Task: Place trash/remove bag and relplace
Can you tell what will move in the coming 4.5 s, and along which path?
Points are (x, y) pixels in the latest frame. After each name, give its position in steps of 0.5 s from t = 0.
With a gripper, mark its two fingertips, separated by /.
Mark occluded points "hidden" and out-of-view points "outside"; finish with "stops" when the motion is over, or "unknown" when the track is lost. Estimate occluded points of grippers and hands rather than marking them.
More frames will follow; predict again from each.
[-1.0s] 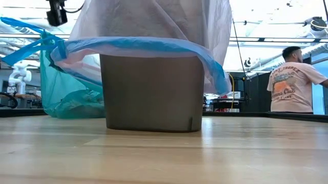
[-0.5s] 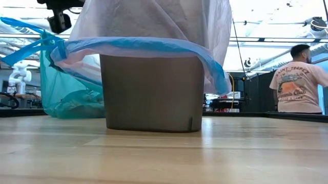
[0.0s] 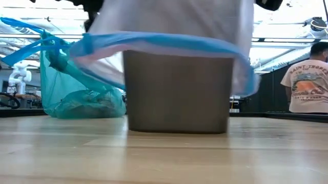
dark gray trash bin: (179, 63) (185, 63) (189, 63) stops
white trash bag with blue drawstring: (170, 35) (175, 35) (179, 35) stops
left gripper: (128, 6)/(125, 4) (119, 25)/(116, 22) (100, 55)/(98, 52) (99, 67)/(97, 64) (94, 63)/(92, 60) (89, 53)/(87, 51) stops
right gripper: outside outside (261, 32)/(262, 29) (261, 37)/(262, 34) (260, 46)/(261, 43) (258, 49)/(259, 46) (258, 51)/(259, 49) stops

